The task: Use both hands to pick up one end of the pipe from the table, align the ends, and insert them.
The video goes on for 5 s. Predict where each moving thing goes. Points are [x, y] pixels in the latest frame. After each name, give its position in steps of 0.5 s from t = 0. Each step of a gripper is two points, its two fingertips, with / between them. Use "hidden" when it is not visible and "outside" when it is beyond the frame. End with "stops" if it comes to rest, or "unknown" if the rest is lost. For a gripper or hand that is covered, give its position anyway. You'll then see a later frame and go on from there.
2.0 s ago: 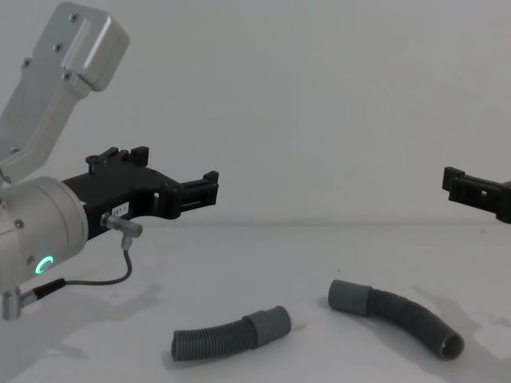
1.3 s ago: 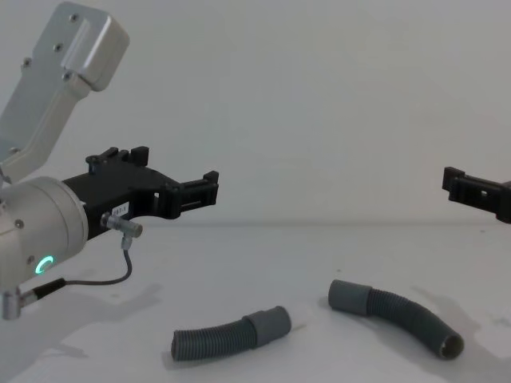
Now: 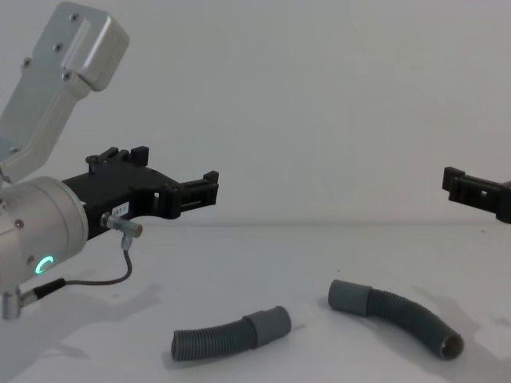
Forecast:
robot's left gripper: [146, 152]/[213, 178] [146, 152]/[213, 178] [146, 152]/[213, 178] [146, 152]/[213, 178] [146, 152]/[213, 178] [146, 152]/[213, 178] [146, 152]/[213, 178] [146, 152]/[213, 178] [149, 144]/[214, 170] [183, 123]/[239, 152] [223, 121]/[269, 151]
robot's right gripper: [448, 176]/outside [448, 176]/outside [448, 176]/outside [448, 176]/outside [448, 176]/outside [448, 176]/outside [448, 177]/outside [448, 176]/outside [445, 175]/outside [405, 176]/[465, 160] [378, 183]/[425, 163]

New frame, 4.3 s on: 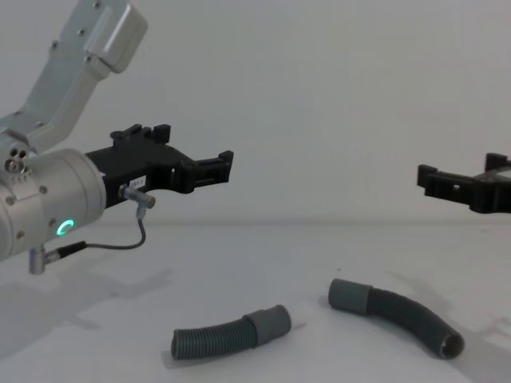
robot's left gripper: [167, 130]/[227, 158] [208, 119]/[259, 149] [242, 133]/[281, 164] [244, 160]/[276, 193] [241, 193]/[273, 226] [239, 232]/[270, 275] [235, 261]/[260, 315] [236, 275]/[259, 333] [236, 280]/[260, 339] [235, 286]/[258, 343] [232, 294]/[257, 347]
robot's right gripper: [422, 174]/[487, 160] [381, 178]/[431, 159] [383, 186]/[427, 166] [391, 196]/[435, 176] [393, 195]/[437, 175] [391, 208]/[431, 187] [383, 197]/[419, 178] [369, 211]/[404, 193] [366, 246]/[400, 224] [374, 276]/[406, 251] [375, 285]/[407, 260]

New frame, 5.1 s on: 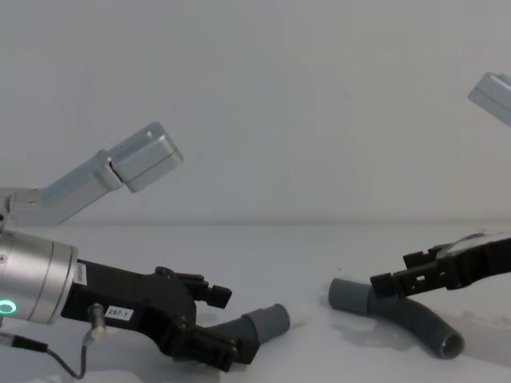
robot's right gripper: [375, 288]/[405, 264] [371, 297]/[400, 274] [368, 301]/[396, 278] [371, 304]/[400, 279] [373, 310]/[402, 283] [373, 315]/[402, 288] [372, 318]/[400, 292] [371, 321]/[399, 295] [372, 320]/[398, 296] [378, 314]/[391, 302] [382, 310]/[390, 304]

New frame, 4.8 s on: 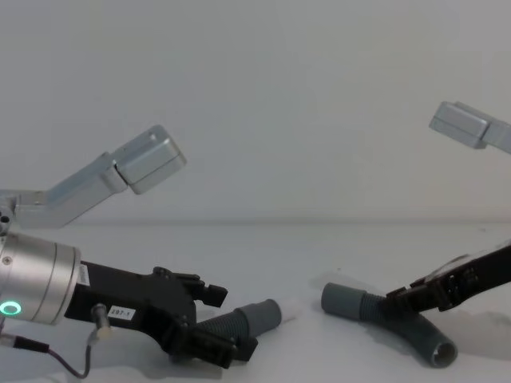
gray hose with white connector: [234, 326] [234, 326] [234, 326] [234, 326] [235, 311] [236, 297] [237, 286] [237, 281] stops
curved gray corrugated hose: [391, 320] [391, 320] [391, 320] [391, 320] [398, 309] [404, 298] [410, 297] [416, 309] [417, 316] [410, 315] [406, 318]
robot's left gripper: [227, 295]/[254, 346] [228, 297]/[254, 344] [234, 307]/[247, 332] [235, 310]/[244, 327] [235, 310]/[244, 326] [238, 292]/[246, 310] [241, 267]/[247, 287] [241, 263]/[246, 284] stops
robot's right gripper: [382, 310]/[390, 304] [382, 310]/[390, 304] [382, 310]/[390, 304] [382, 311]/[390, 304] [382, 311]/[390, 304] [386, 292]/[393, 284] [401, 281]/[407, 271] [407, 298]/[411, 287] [405, 313]/[413, 293] [402, 326]/[417, 288] [401, 330]/[418, 289]

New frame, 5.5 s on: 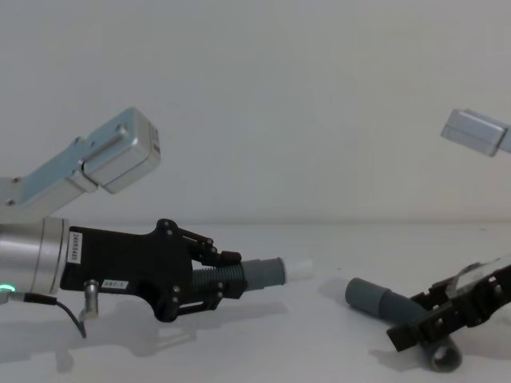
curved gray corrugated hose: [406, 318] [400, 323] [410, 332] [416, 320] [422, 308] [419, 300] [413, 294] [410, 283] [402, 276] [397, 277] [395, 278]
robot's right gripper: [393, 342]/[409, 309] [389, 342]/[402, 318] [393, 336]/[398, 327] [394, 336]/[399, 327] [405, 318]/[408, 307] [408, 304]/[410, 291] [398, 300]/[400, 288] [394, 289]/[397, 277] [387, 281]/[389, 269] [382, 283]/[384, 271] [378, 286]/[379, 274]

